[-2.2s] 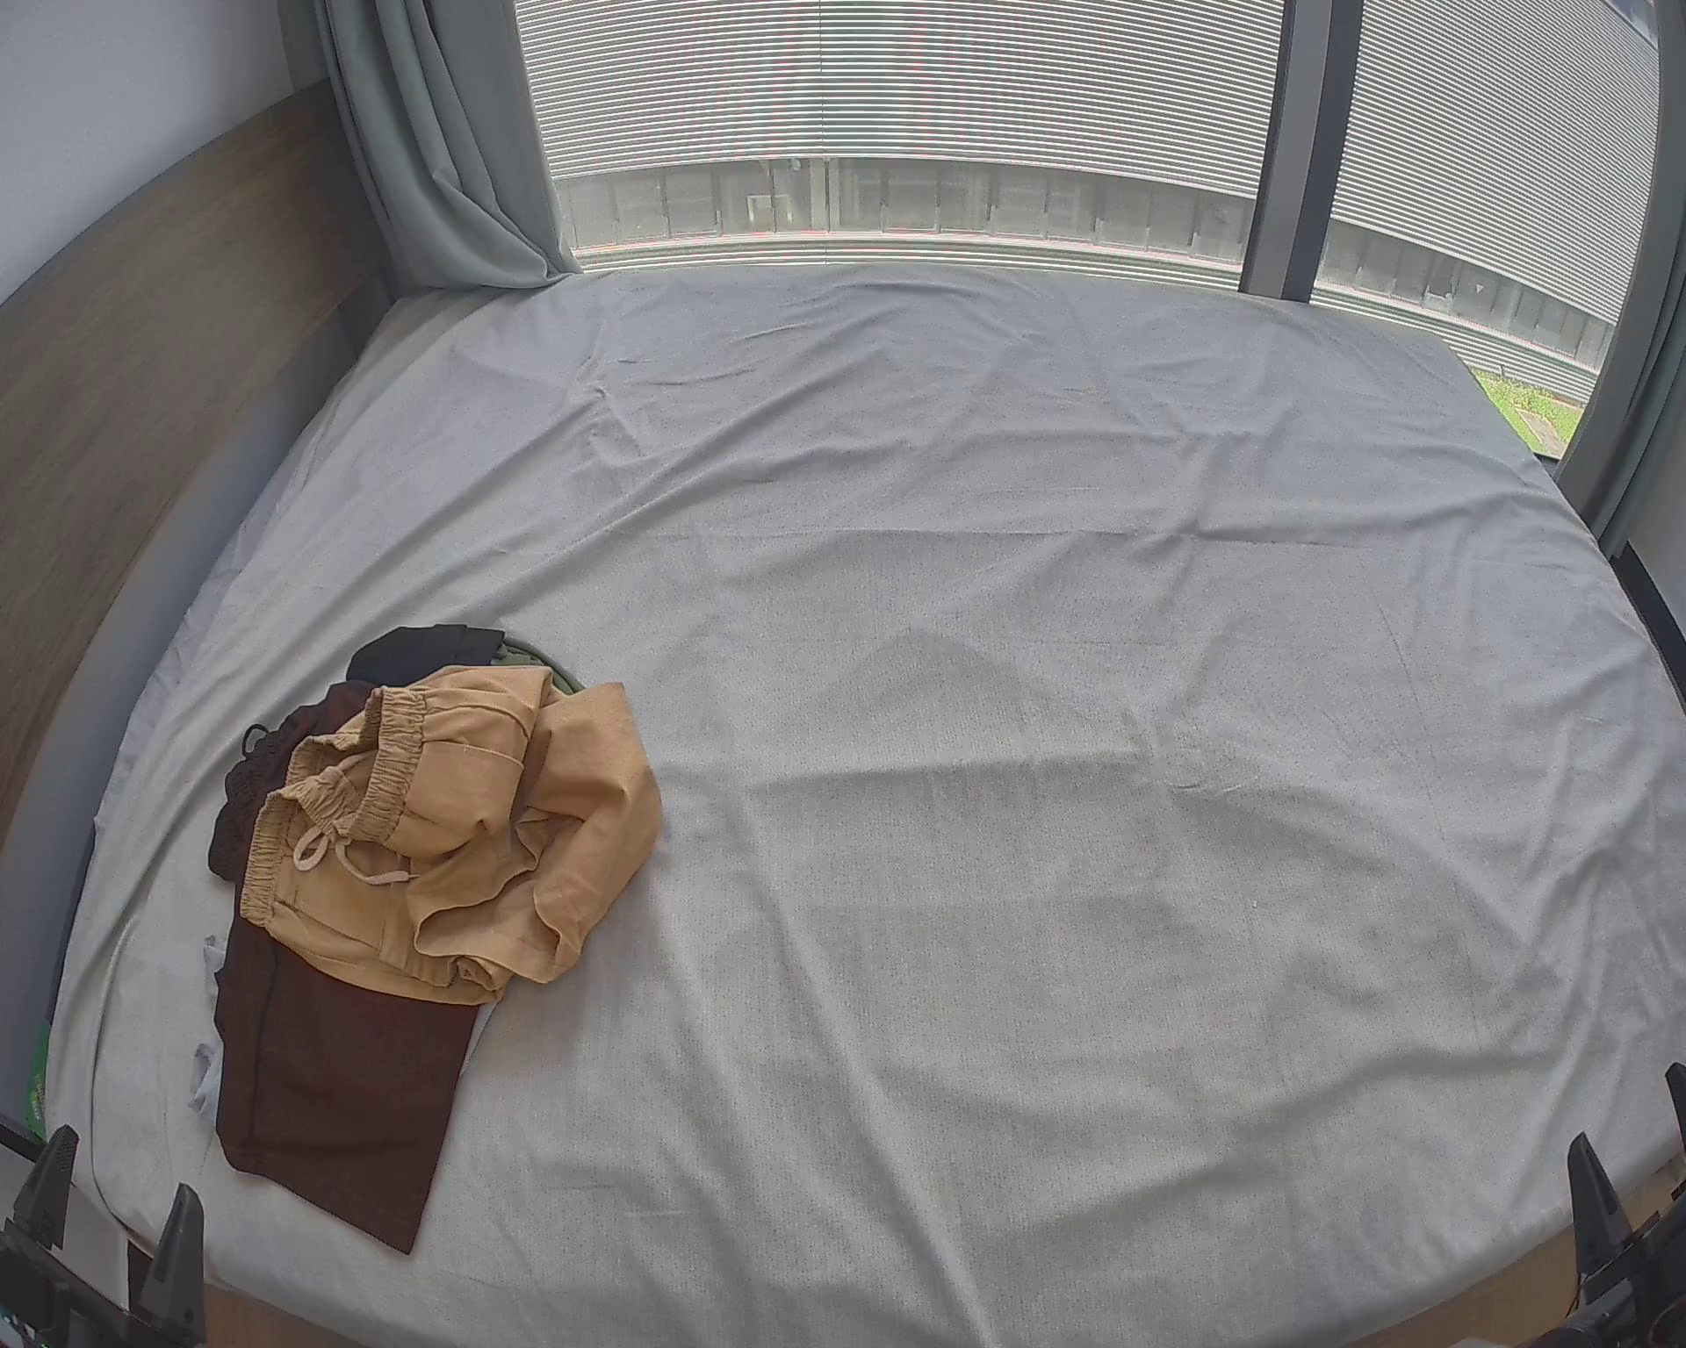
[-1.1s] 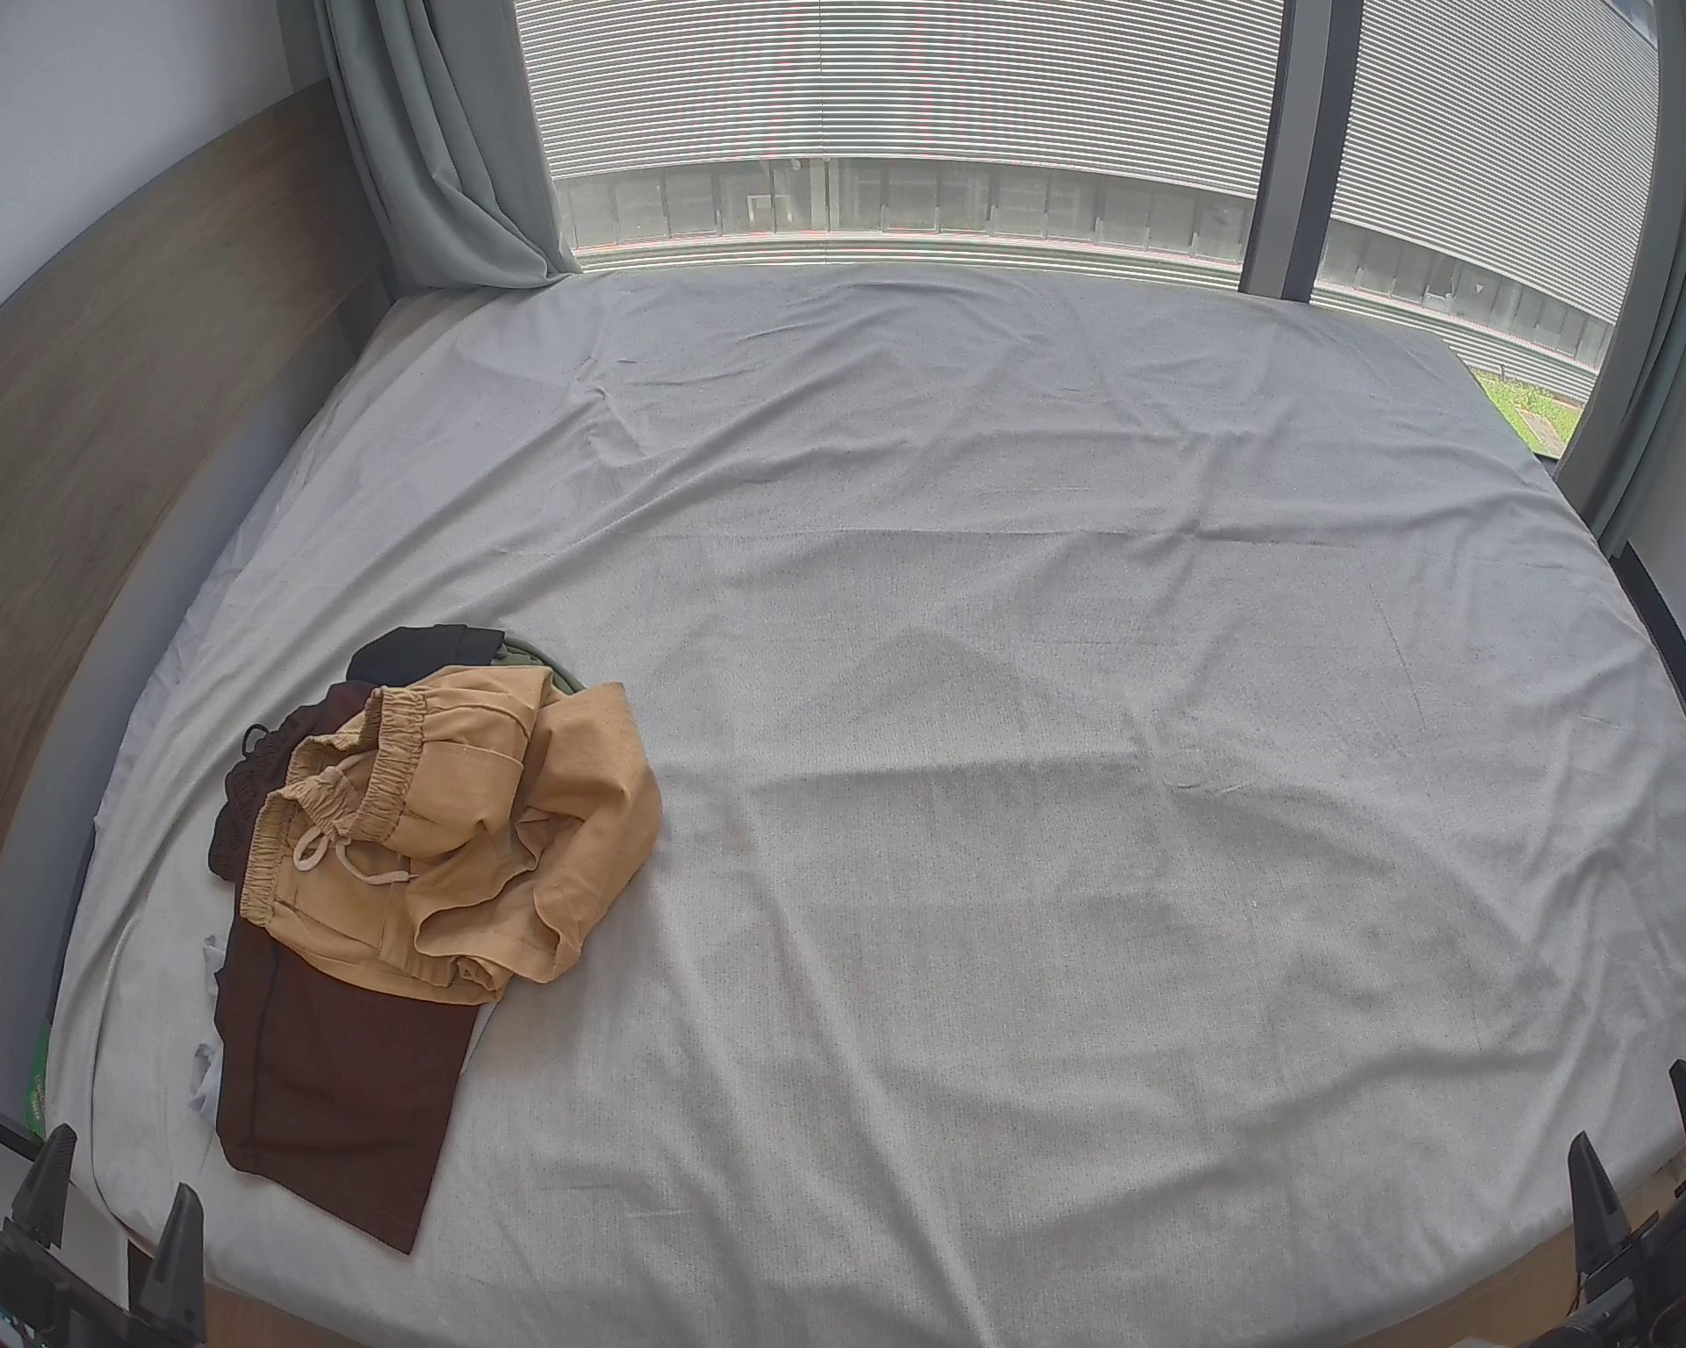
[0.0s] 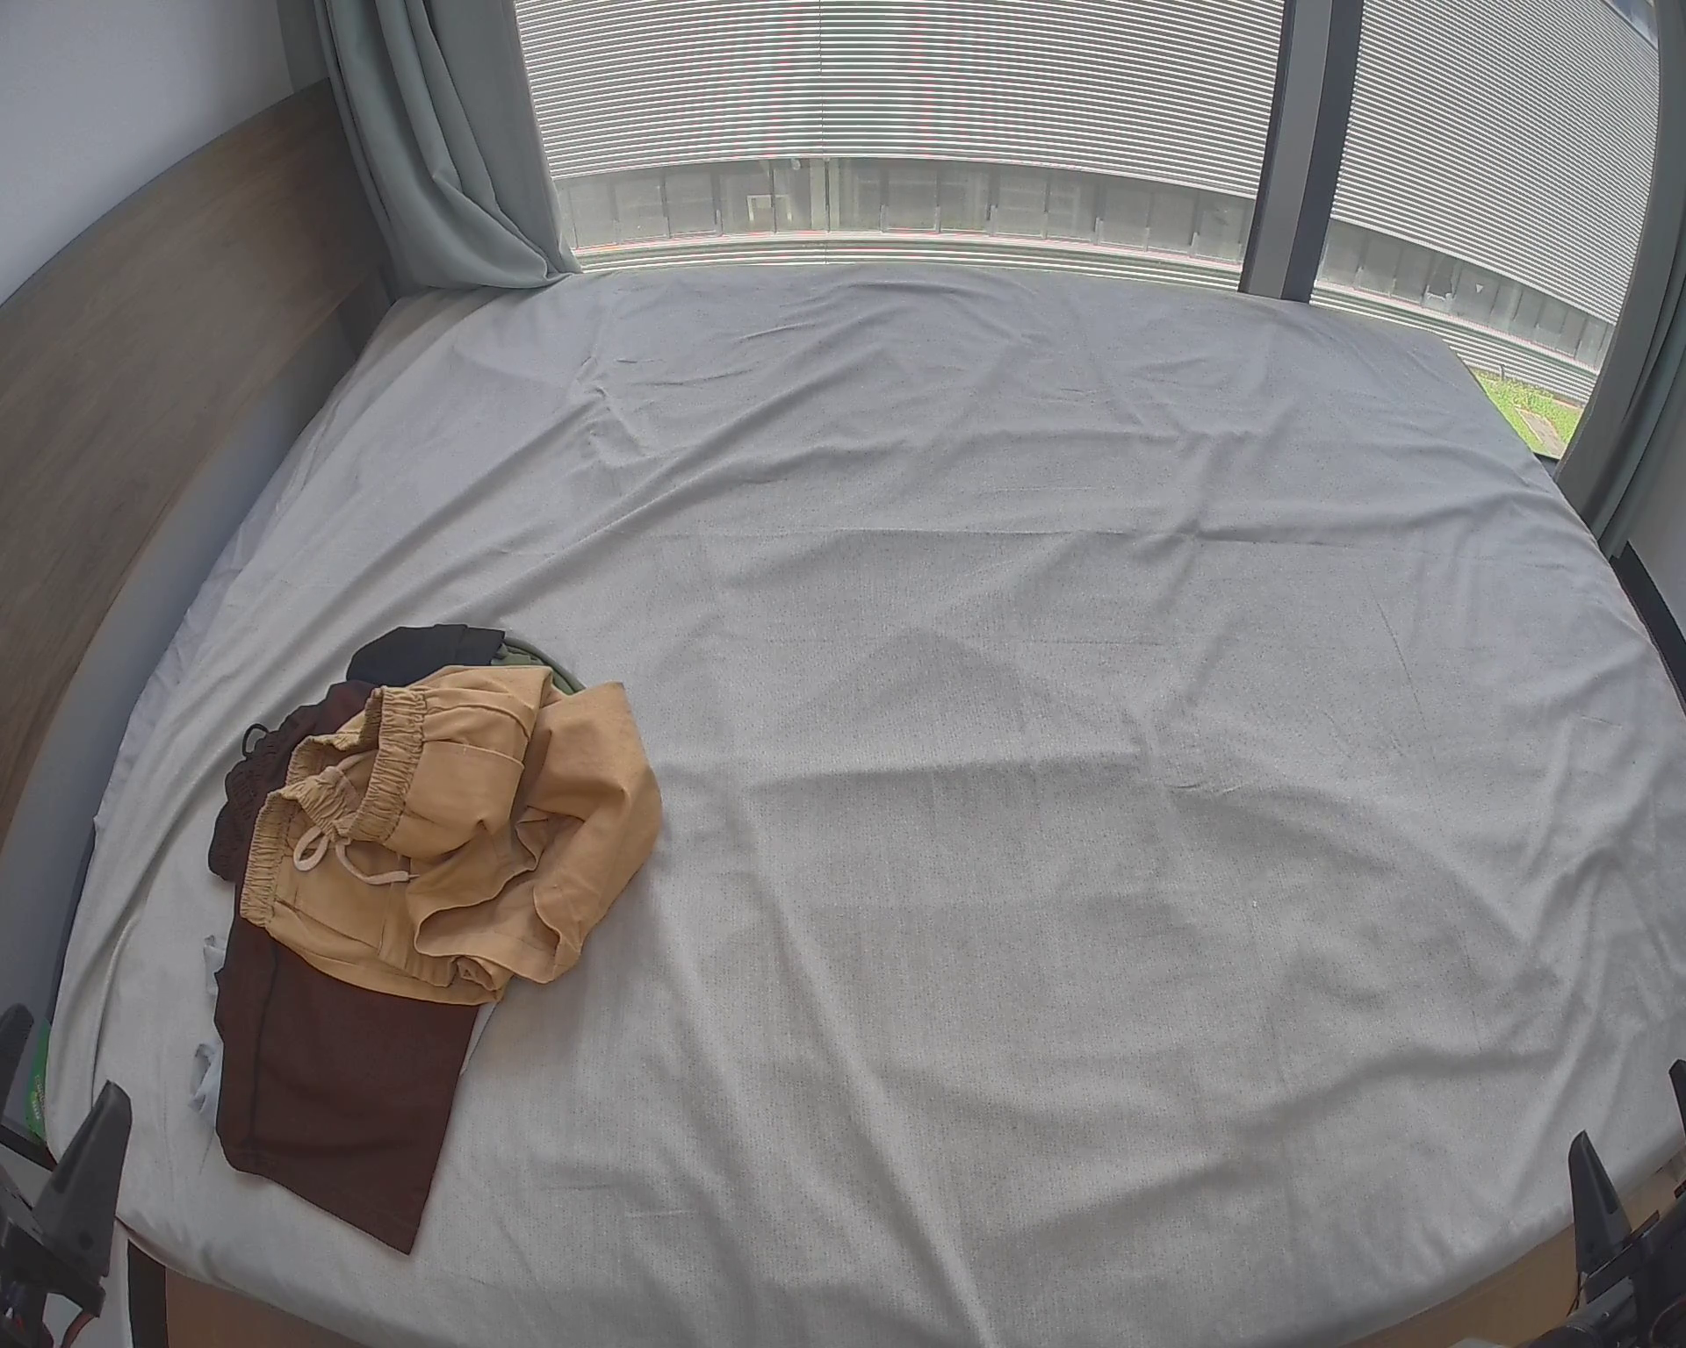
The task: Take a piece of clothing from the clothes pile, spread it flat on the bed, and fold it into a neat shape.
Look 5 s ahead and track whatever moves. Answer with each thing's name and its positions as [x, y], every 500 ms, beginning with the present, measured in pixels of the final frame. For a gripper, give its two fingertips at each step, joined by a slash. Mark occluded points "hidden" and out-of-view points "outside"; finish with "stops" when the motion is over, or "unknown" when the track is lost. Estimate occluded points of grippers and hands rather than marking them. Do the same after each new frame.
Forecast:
robot's left gripper: [30, 1011]/[119, 1089] [71, 858]/[146, 894] [193, 700]/[283, 684] [264, 708]/[341, 694] [295, 695]/[371, 674] [339, 722]/[414, 700] [382, 739]/[456, 718] [419, 734]/[495, 714] [458, 716]/[466, 714] [463, 716]/[467, 714] [469, 675]/[473, 673]

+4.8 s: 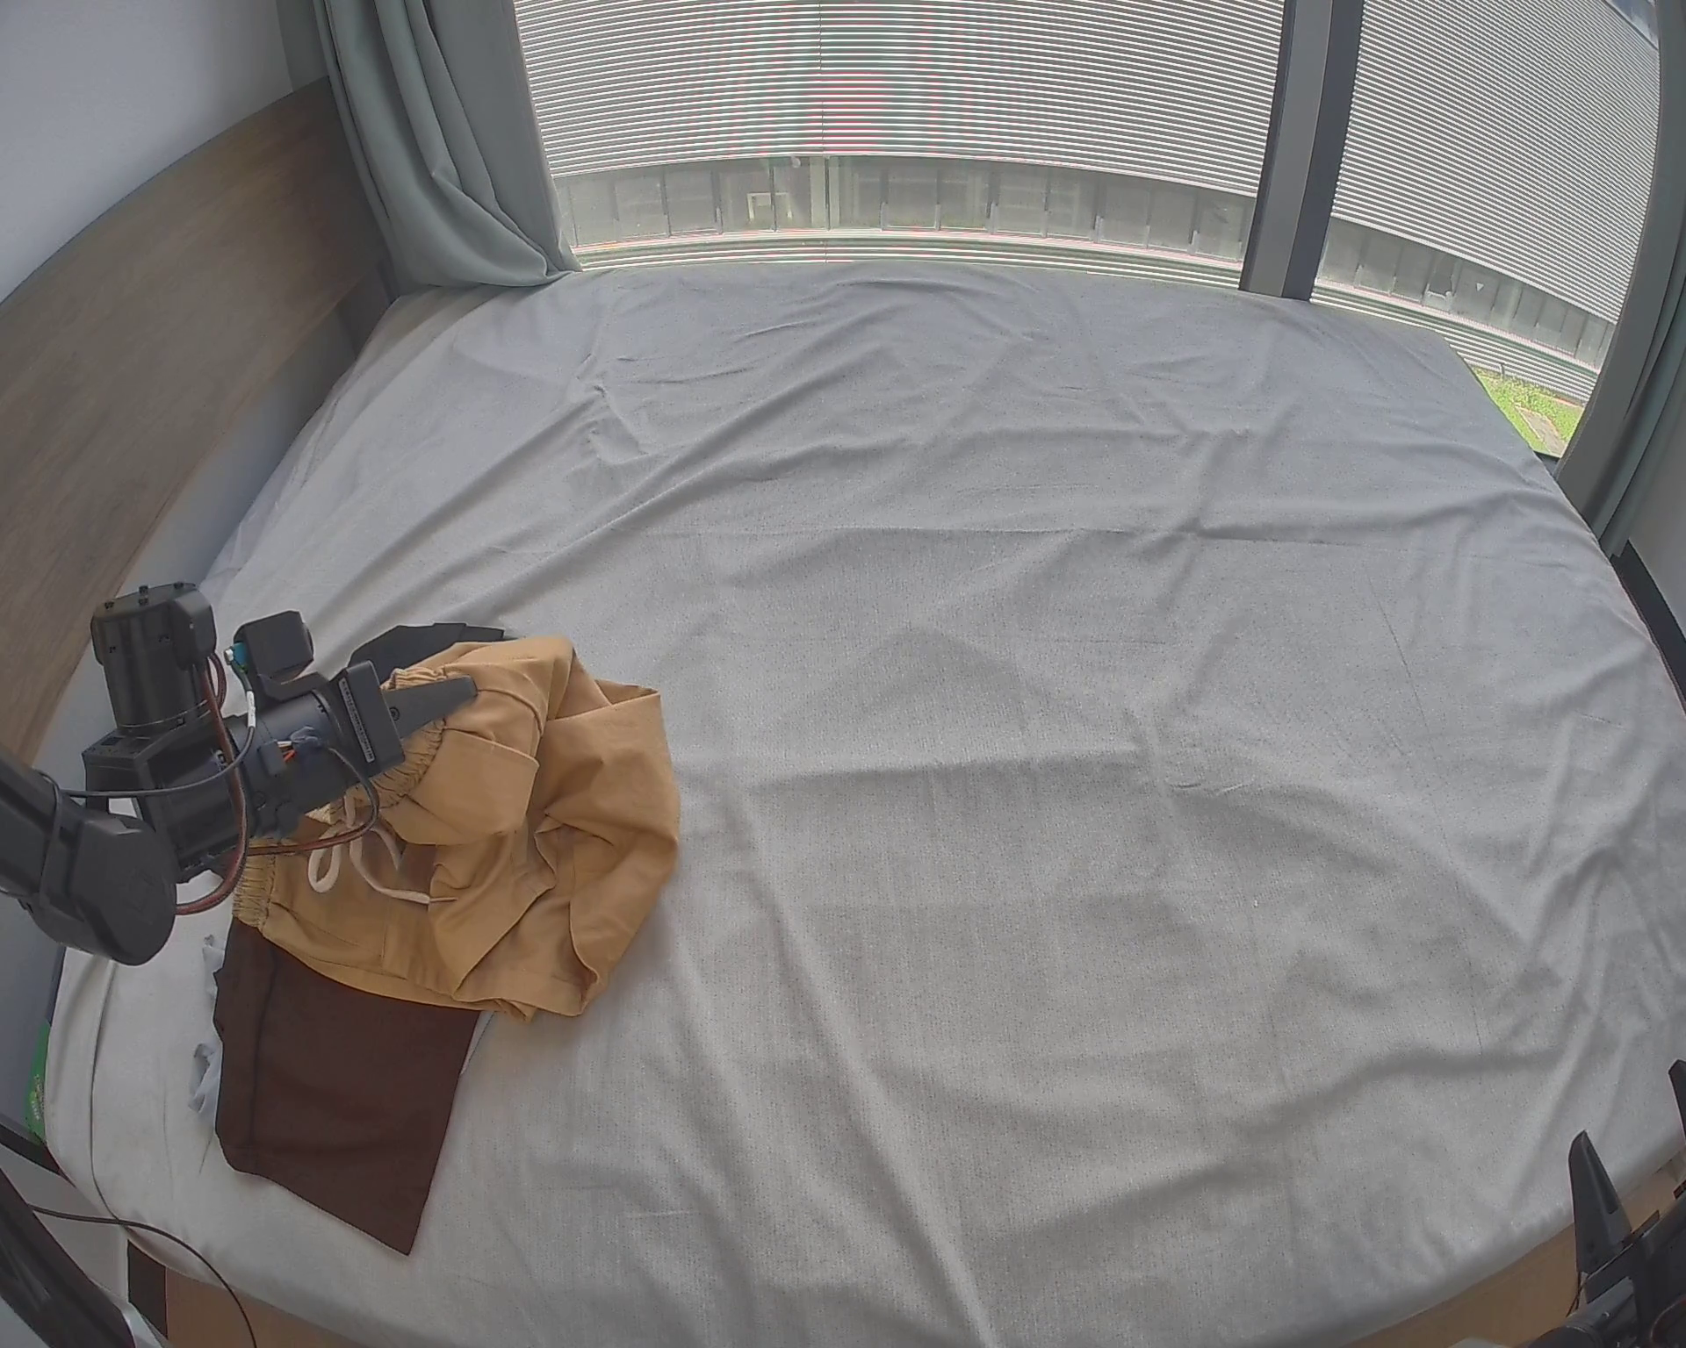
tan drawstring shorts: [472, 835] [493, 837] [512, 846] [544, 839] [637, 832] [745, 825] [853, 819] [972, 896] [1050, 942] [1205, 836] [1170, 835]
robot's left gripper: [468, 692]/[471, 689] [485, 661]/[489, 658] [539, 686]/[543, 683] [576, 603]/[579, 597] [627, 501]/[628, 493] [771, 461]/[773, 452] [941, 506]/[944, 496] [1148, 699]/[1154, 692] [1312, 735]/[1318, 728] [1427, 485]/[1431, 474] [1257, 483]/[1260, 472]

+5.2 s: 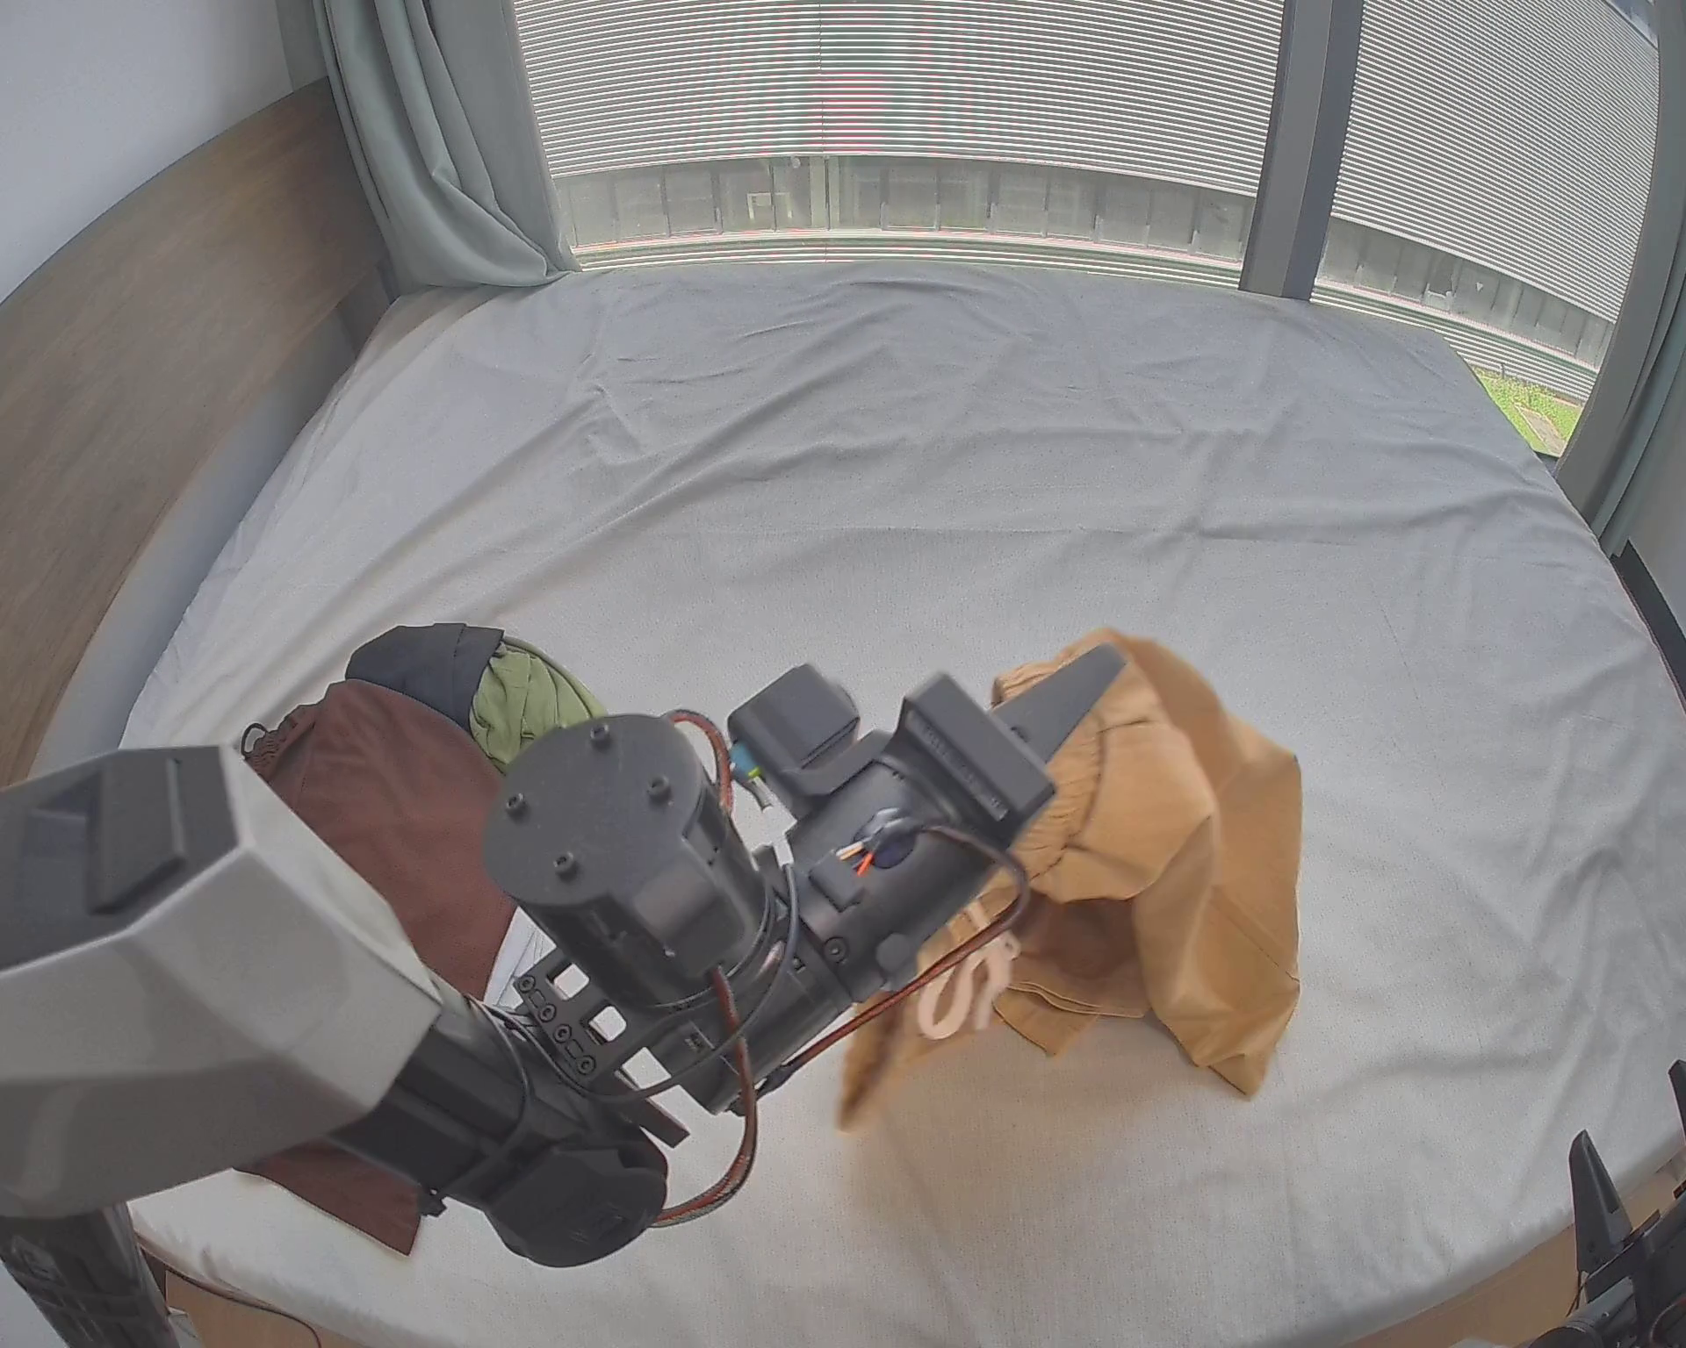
tan drawstring shorts: [1101, 869] [1031, 895] [994, 900] [961, 895] [928, 882] [908, 874] stops
robot's left gripper: [1097, 670]/[1101, 664] [942, 743]/[946, 738] [795, 782]/[800, 778] [656, 749]/[660, 746] [579, 740]/[583, 738] [576, 736]/[580, 734] [575, 731]/[579, 729] [578, 728]/[583, 726] [575, 718]/[580, 716] [576, 731]/[580, 729] [576, 736]/[581, 734]
robot's right gripper: [1582, 1133]/[1675, 1065] [1582, 1133]/[1675, 1065] [1582, 1134]/[1675, 1065] [1581, 1134]/[1675, 1065] [1581, 1135]/[1674, 1066] [1584, 1132]/[1676, 1065] outside [1574, 895]/[1650, 841] [1397, 839]/[1474, 811] [1282, 854]/[1356, 845] [1198, 900]/[1277, 908]

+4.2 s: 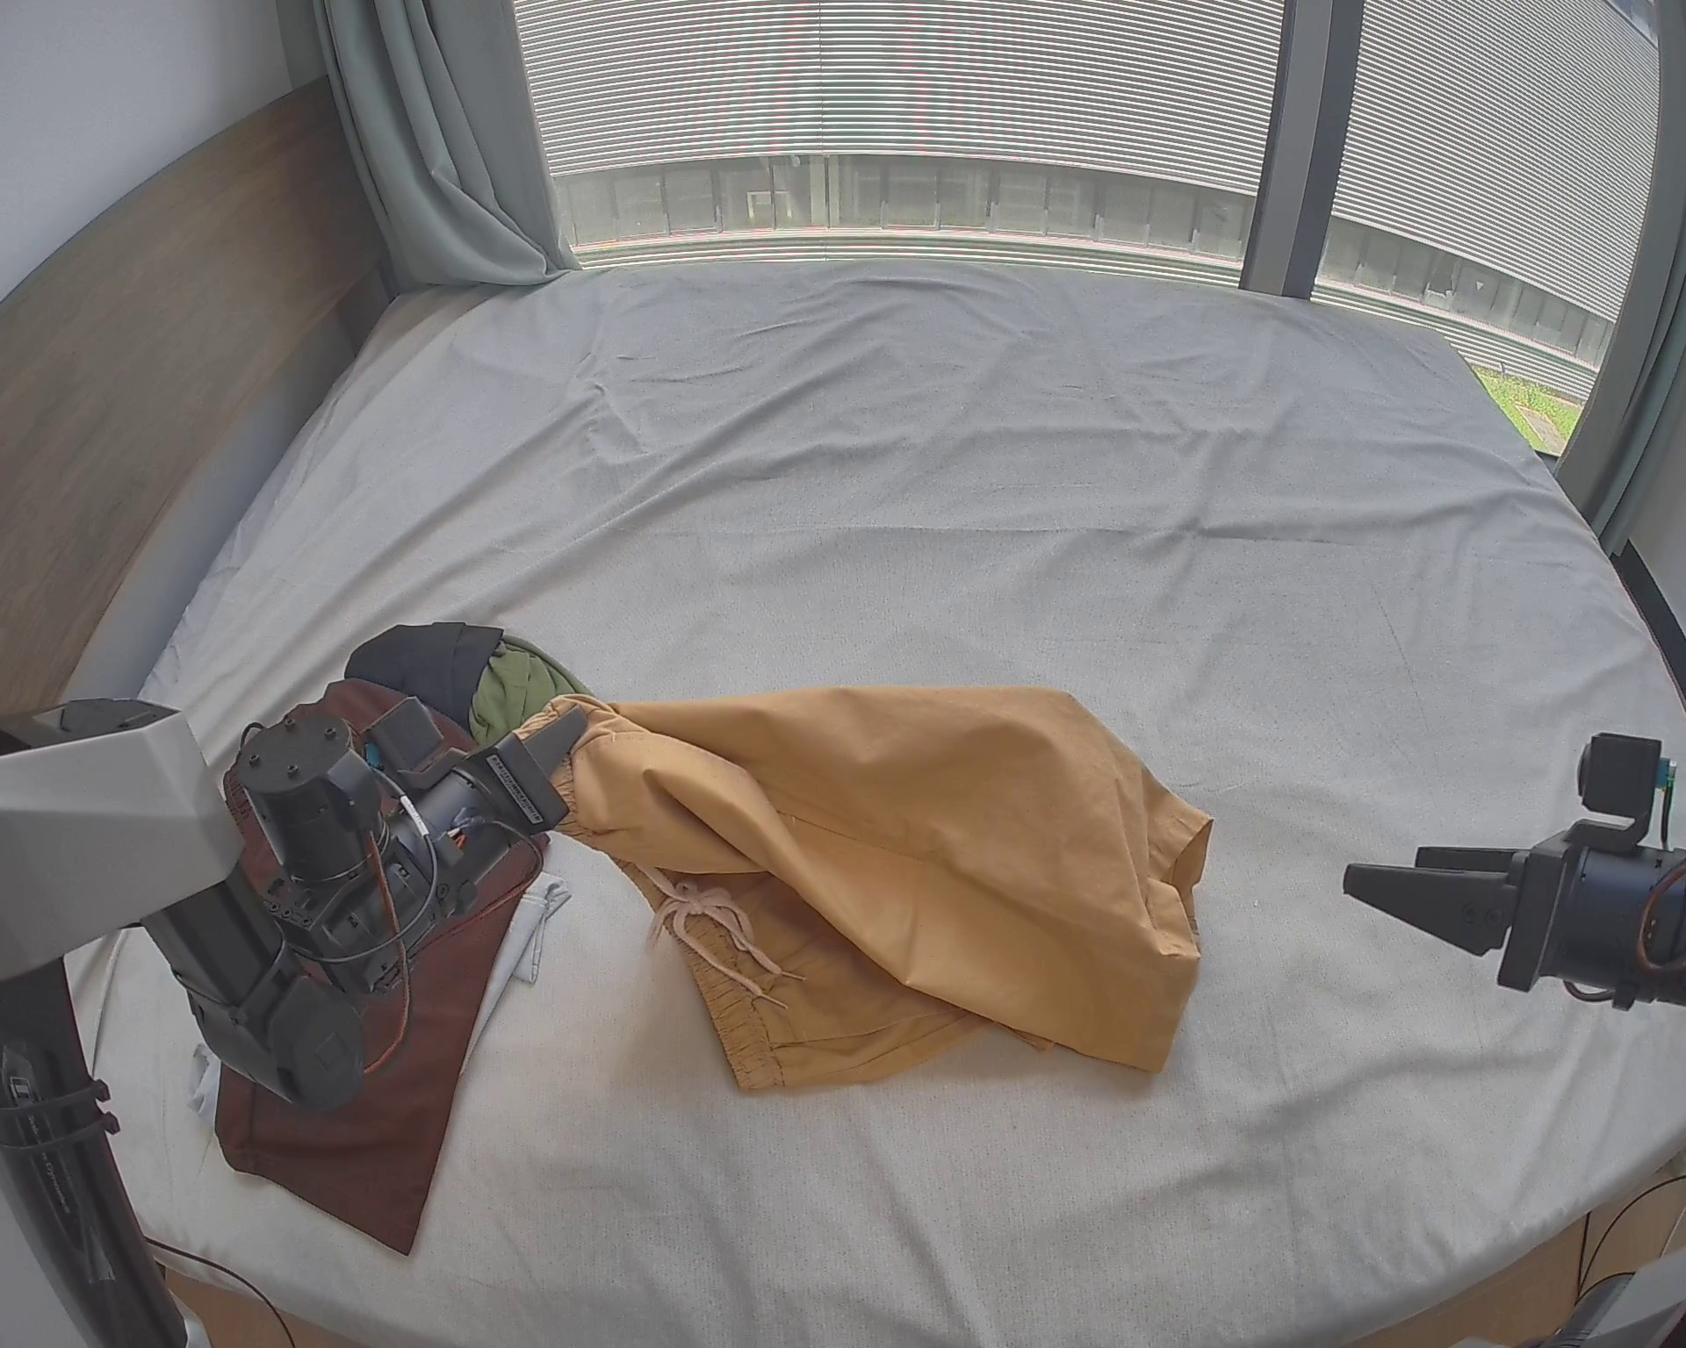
robot's left gripper: [576, 722]/[581, 720] [576, 733]/[581, 731] [577, 738]/[581, 737] [578, 743]/[583, 741] [579, 744]/[584, 742] [578, 752]/[583, 750] [577, 752]/[582, 750] [576, 755]/[580, 753] stops
robot's right gripper: [1350, 869]/[1420, 850] [1237, 876]/[1316, 871] [1184, 916]/[1263, 926] [1144, 950]/[1222, 963] [1091, 930]/[1159, 953] [1074, 978]/[1128, 988] [1081, 995]/[1109, 998] [1134, 902]/[1137, 903] [1140, 875]/[1147, 880] [1072, 917]/[1116, 937] [1079, 930]/[1101, 937]

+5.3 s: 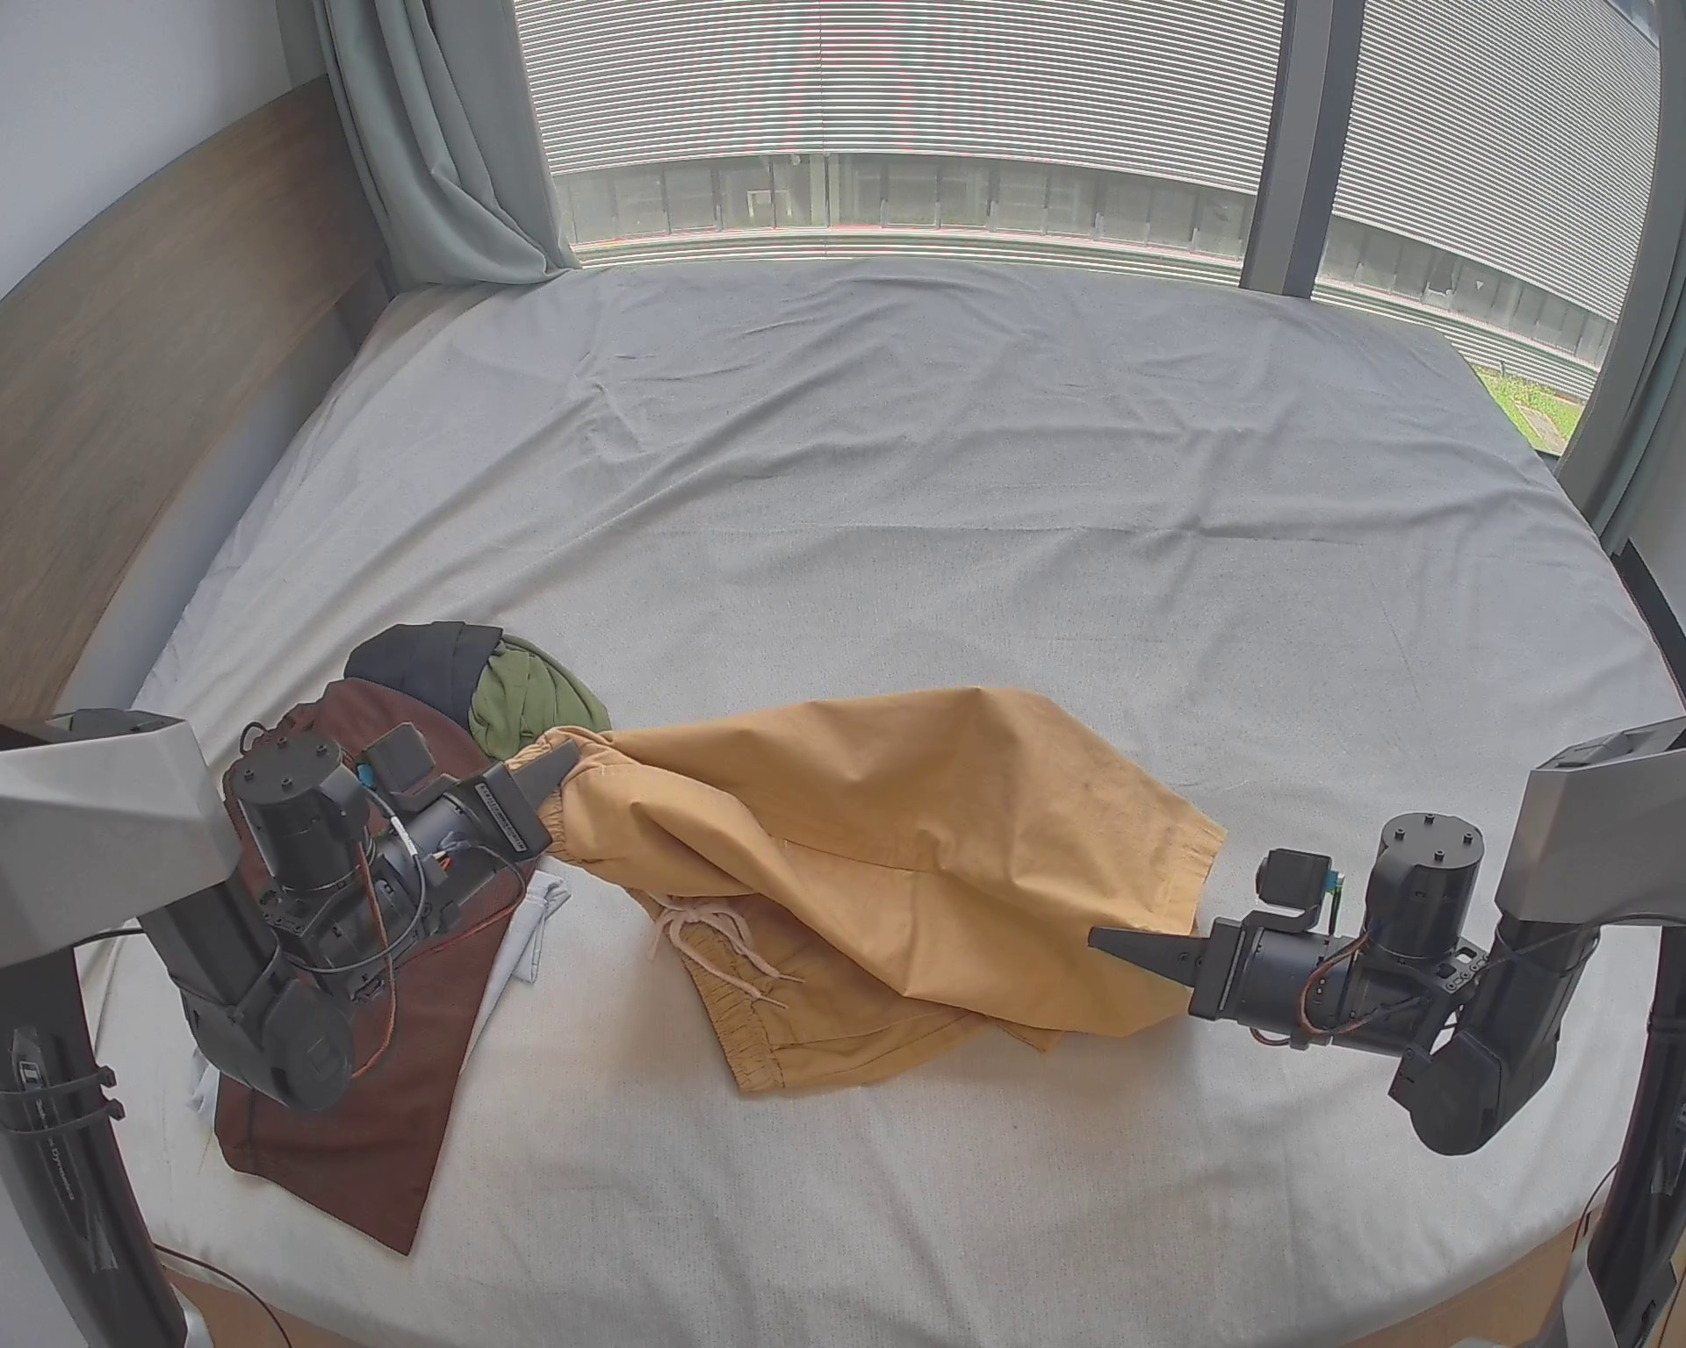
tan drawstring shorts: [898, 871] [880, 862] [865, 848] [863, 818] [853, 798] [862, 790] [864, 790] [866, 788] [865, 787] [848, 776] [837, 765]
robot's left gripper: [570, 754]/[574, 753] [573, 727]/[577, 726] [550, 699]/[555, 700] [509, 629]/[513, 630] [480, 613]/[483, 614] [480, 616]/[483, 617] [479, 617]/[483, 618] [465, 616]/[469, 616] [463, 622]/[467, 622] [469, 611]/[473, 611] [477, 609]/[480, 608]
robot's right gripper: [1093, 931]/[1096, 931] [1127, 856]/[1129, 856] [1167, 783]/[1168, 783] [1205, 723]/[1205, 723] [1230, 690]/[1231, 690] [1259, 660]/[1259, 661] [1277, 640]/[1278, 641] [1304, 620]/[1305, 621] [1304, 626]/[1305, 627] [1274, 557]/[1275, 558] [1211, 551]/[1213, 552]

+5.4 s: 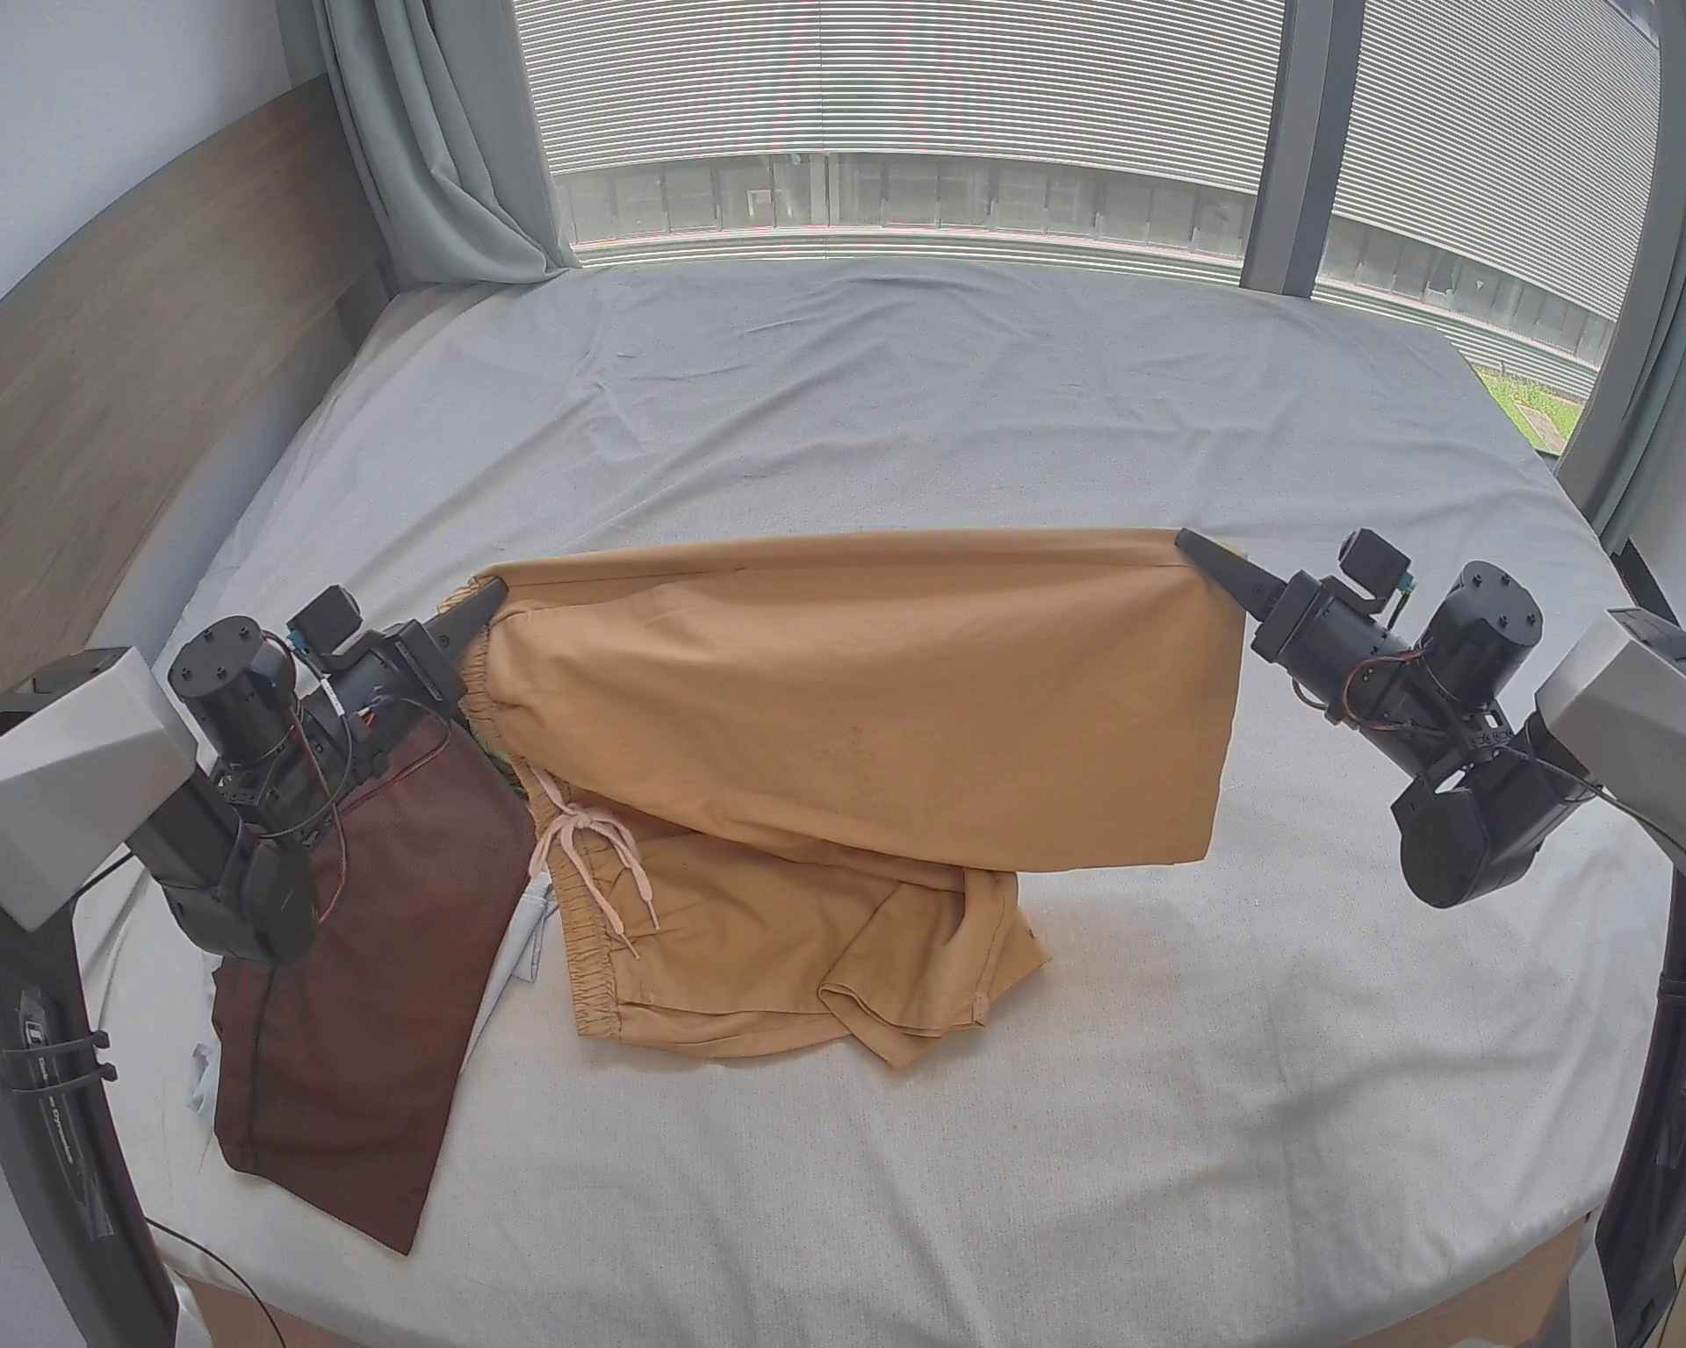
tan drawstring shorts: [835, 761] [840, 756] [841, 752] [842, 753] [834, 769] [822, 798] stops
robot's left gripper: [492, 592]/[495, 590] [525, 578]/[528, 577] [550, 540]/[554, 538] [557, 561]/[560, 559] [559, 566]/[575, 556] [567, 621]/[618, 576] [538, 692]/[593, 651] [459, 737]/[517, 719] [456, 779]/[525, 801] [469, 805]/[538, 828] [471, 813]/[539, 834]
robot's right gripper: [1191, 532]/[1192, 532] [1172, 524]/[1175, 525] [1158, 539]/[1160, 539] [1145, 533]/[1147, 533] [1136, 512]/[1148, 516] [1109, 533]/[1154, 546] [1099, 639]/[1146, 657] [1096, 735]/[1141, 747] [1060, 906]/[1114, 882] [1009, 958]/[1066, 933] [960, 982]/[1018, 962]

